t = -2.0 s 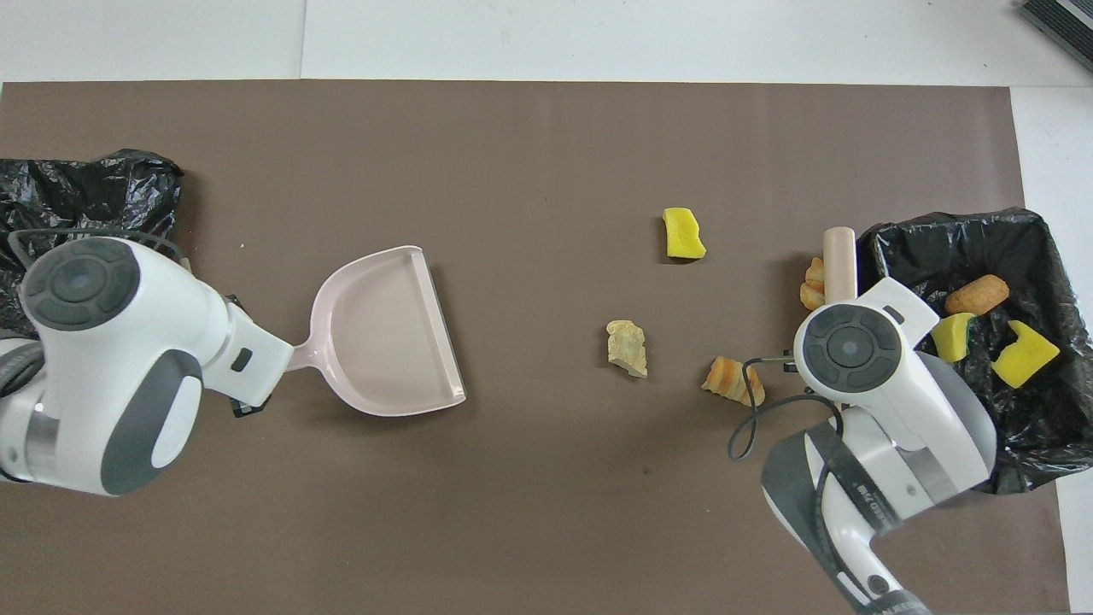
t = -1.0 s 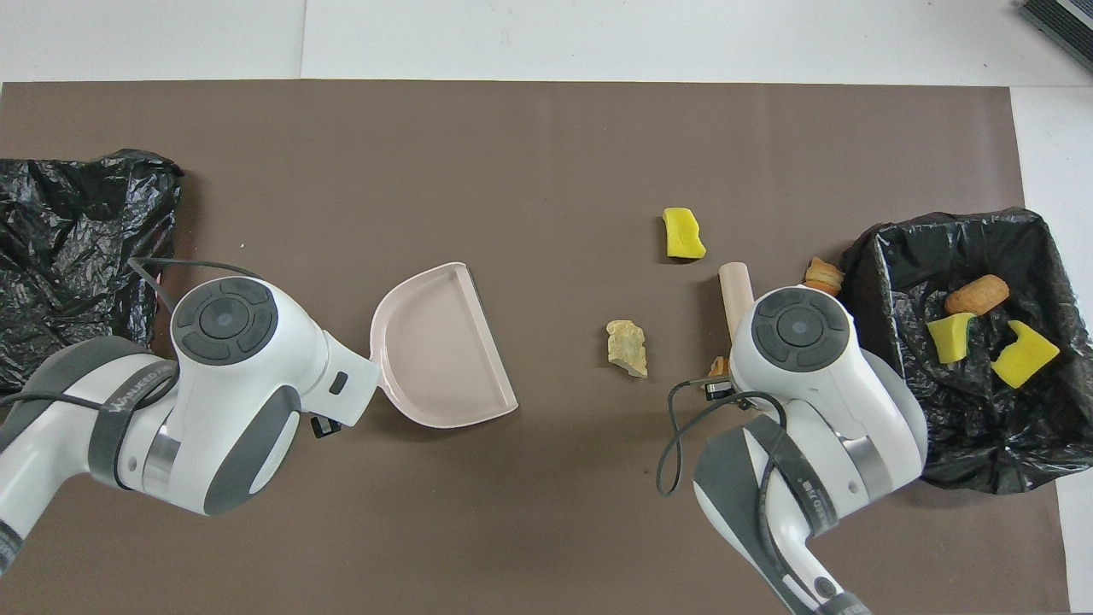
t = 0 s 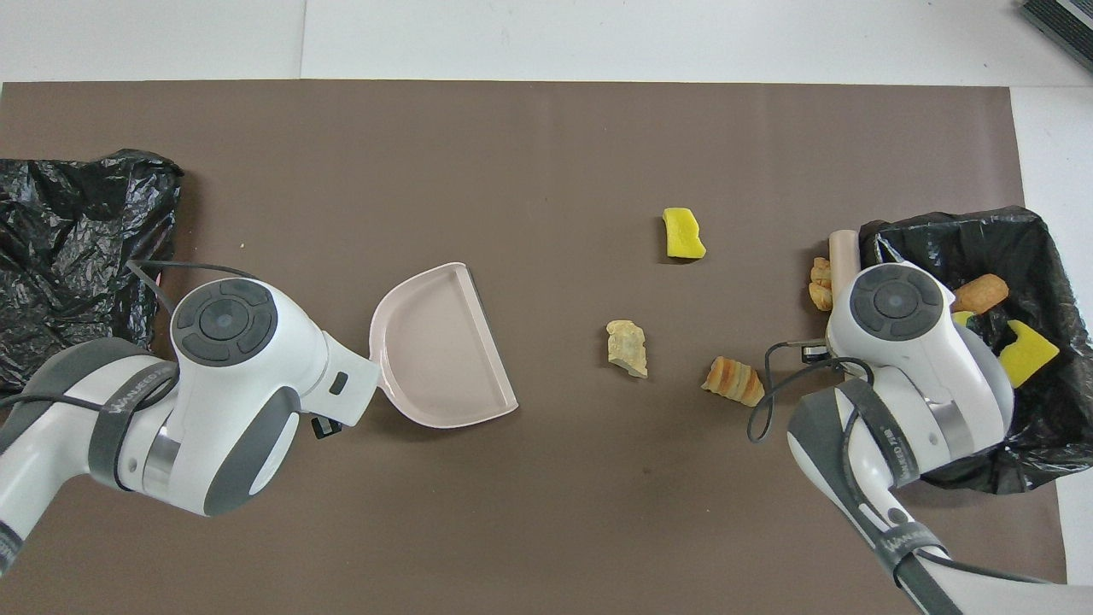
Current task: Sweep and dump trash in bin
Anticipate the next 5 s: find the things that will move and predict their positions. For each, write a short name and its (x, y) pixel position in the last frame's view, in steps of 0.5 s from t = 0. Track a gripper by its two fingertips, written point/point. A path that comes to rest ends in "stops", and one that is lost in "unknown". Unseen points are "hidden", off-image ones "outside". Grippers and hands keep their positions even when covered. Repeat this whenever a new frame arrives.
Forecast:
pink dustpan: (425, 349) (425, 349) (431, 345) (439, 344) (447, 351) stops
beige hand brush: (850, 328) (770, 347) (767, 346) (787, 382) (748, 401) (676, 391) (590, 400) (596, 389) (700, 326) (738, 286) (668, 312)
yellow sponge piece: (683, 234) (683, 234) (683, 234) (683, 234) (683, 234) (683, 234) (683, 234) (683, 234) (683, 234) (683, 234) (614, 270)
pale bread piece: (627, 347) (627, 347) (627, 347) (627, 347) (627, 347) (596, 341) (530, 341) (493, 343) stops
small striped croissant piece: (821, 284) (742, 302) (699, 310) (690, 311) (690, 311) (641, 309) (560, 317) (534, 325) stops
large striped croissant piece: (733, 381) (733, 381) (733, 381) (733, 381) (701, 373) (635, 373) (554, 384) (523, 390) stops
robot's left gripper: (330, 399)/(323, 378) (330, 399)/(323, 378) (340, 394)/(333, 373) (350, 396)/(342, 375) (357, 403)/(350, 382) stops
robot's right gripper: (863, 359)/(844, 359) (790, 377)/(772, 378) (765, 374)/(746, 377) (811, 419)/(793, 420) (770, 448)/(753, 447) (689, 412)/(672, 411) (589, 442)/(573, 442) (570, 443)/(553, 441) (713, 367)/(695, 368) (788, 305)/(771, 310) (695, 335)/(680, 343)

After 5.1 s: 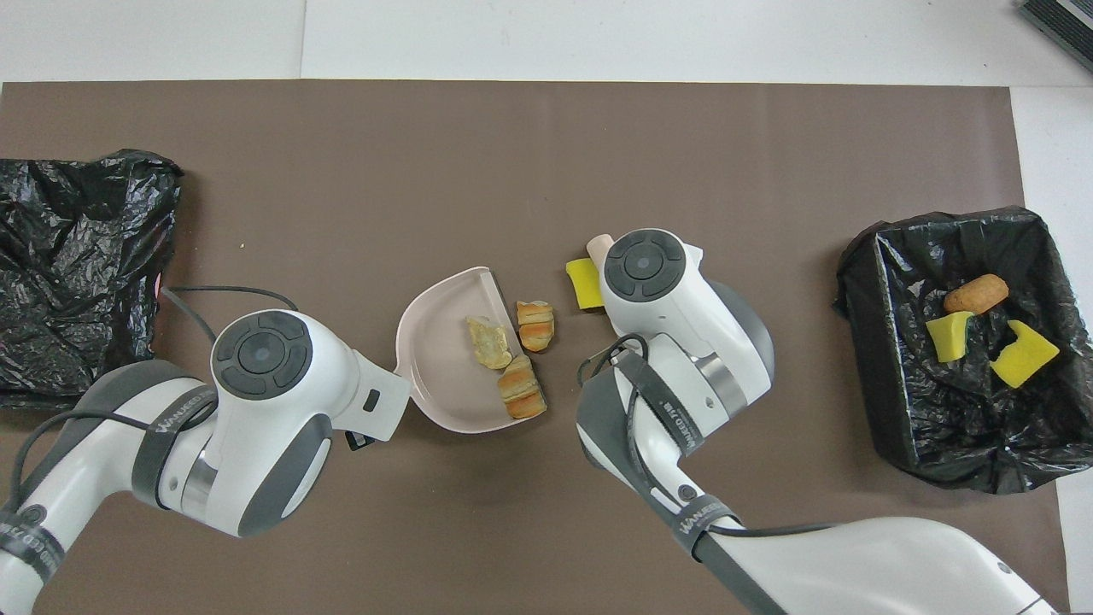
pink dustpan: (451, 354) (451, 354) (451, 354) (437, 344) (408, 325) (291, 299) (131, 288) (65, 290) (16, 288) (9, 290) (10, 294)
beige hand brush: (642, 325) (570, 369) (533, 389) (577, 404) (569, 459) (523, 504) (502, 513) hidden (495, 514) stops
yellow sponge piece: (587, 284) (513, 326) (487, 338) (482, 325) (452, 302) (344, 275) (194, 267) (124, 272) (47, 275) (35, 278) (38, 283)
pale bread piece: (488, 342) (444, 346) (425, 350) (412, 341) (380, 323) (263, 299) (110, 286) (34, 285) hidden hidden hidden
small striped croissant piece: (535, 325) (479, 343) (456, 352) (445, 342) (415, 322) (304, 297) (149, 287) (76, 288) (10, 295) (0, 298) (1, 300)
large striped croissant piece: (521, 389) (493, 395) (466, 400) (454, 389) (426, 371) (315, 350) (160, 343) (85, 346) (17, 351) (7, 353) (9, 358)
robot's left gripper: (362, 408)/(353, 388) (362, 408)/(353, 388) (362, 409)/(353, 388) (361, 406)/(351, 386) (322, 391)/(310, 371) (182, 372)/(171, 350) (2, 366)/outside outside outside stops
robot's right gripper: (667, 350)/(652, 358) (568, 413)/(552, 419) (554, 425)/(537, 428) (625, 443)/(606, 448) (601, 511)/(582, 515) (533, 553)/(515, 555) (527, 557)/(498, 560) (598, 500)/(522, 511) (755, 397)/(674, 423) (907, 293)/(824, 322) (1002, 254)/(912, 271)

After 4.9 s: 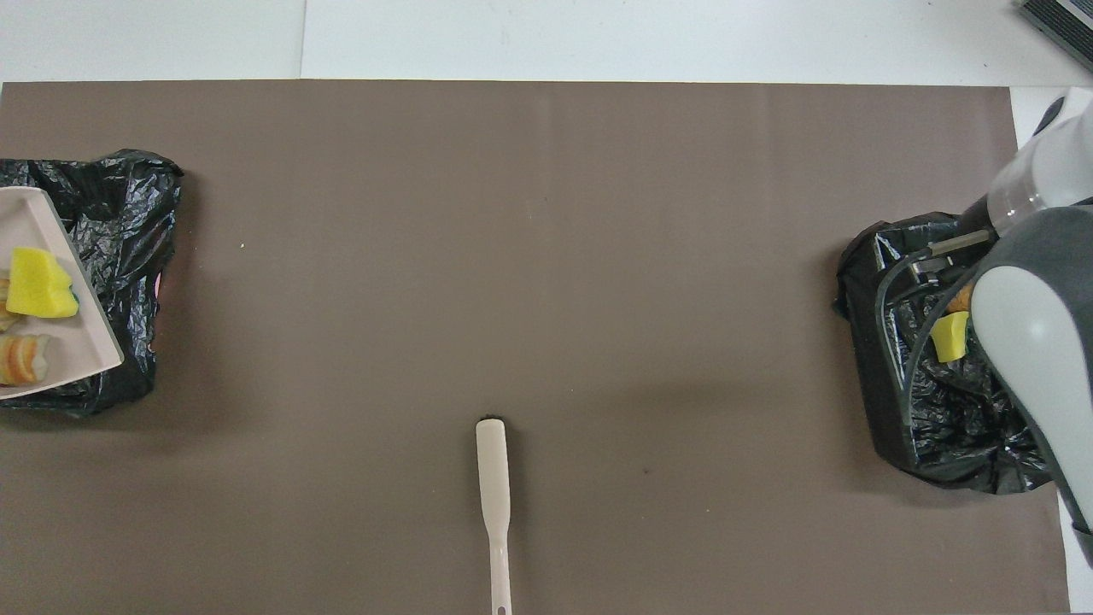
pink dustpan: (10, 296) (7, 289) (5, 286) (4, 282) (2, 313) (0, 324) (0, 282) hidden (0, 273) (84, 231) (296, 230)
yellow sponge piece: (39, 284) (31, 279) (25, 275) (20, 272) (1, 287) (9, 295) (63, 291) (59, 298) (58, 299) (58, 299) hidden
small striped croissant piece: (2, 301) (0, 297) hidden hidden hidden hidden (65, 314) (51, 324) (50, 325) (50, 325) hidden
large striped croissant piece: (10, 359) (5, 354) (3, 350) (0, 346) hidden hidden (39, 366) (58, 373) (60, 374) (60, 374) hidden
robot's left gripper: outside outside outside outside outside outside outside outside outside outside (246, 346)/(217, 335)
robot's right gripper: (990, 262)/(901, 281) (1021, 274)/(933, 281) (1048, 311)/(953, 310) stops

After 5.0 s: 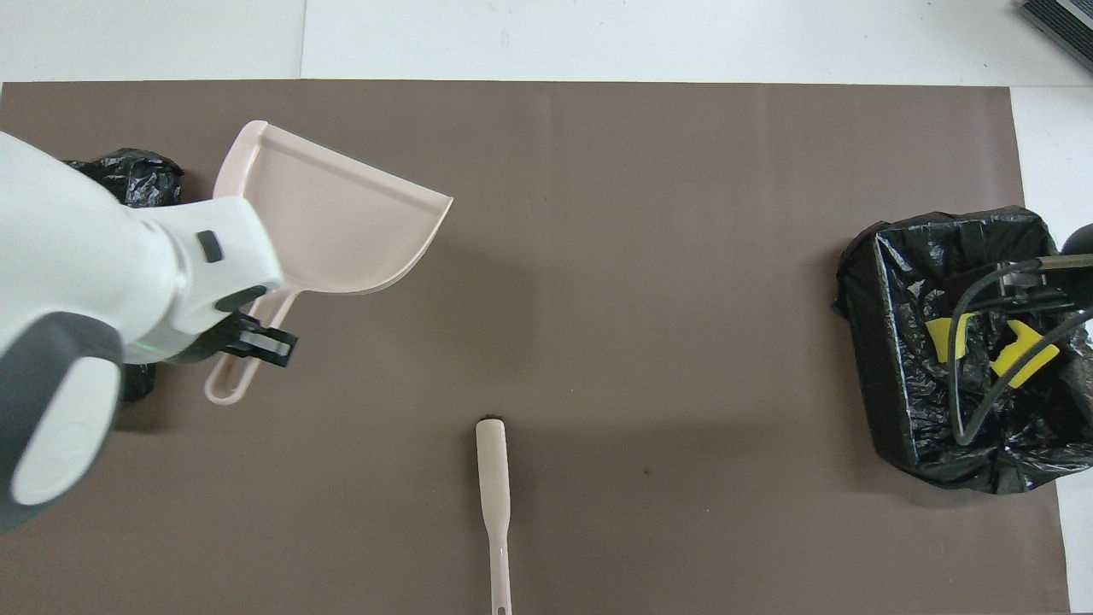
pink dustpan: (319, 231) (488, 244) (530, 255) (540, 268) (539, 271) stops
robot's left gripper: (275, 346)/(245, 336) (464, 350)/(439, 344) (510, 343)/(487, 338) (524, 355)/(503, 350) (527, 356)/(506, 352) (530, 351)/(471, 345) (403, 321)/(330, 325) (237, 343)/(158, 336) (141, 332)/(53, 324) (71, 355)/outside (70, 315)/outside

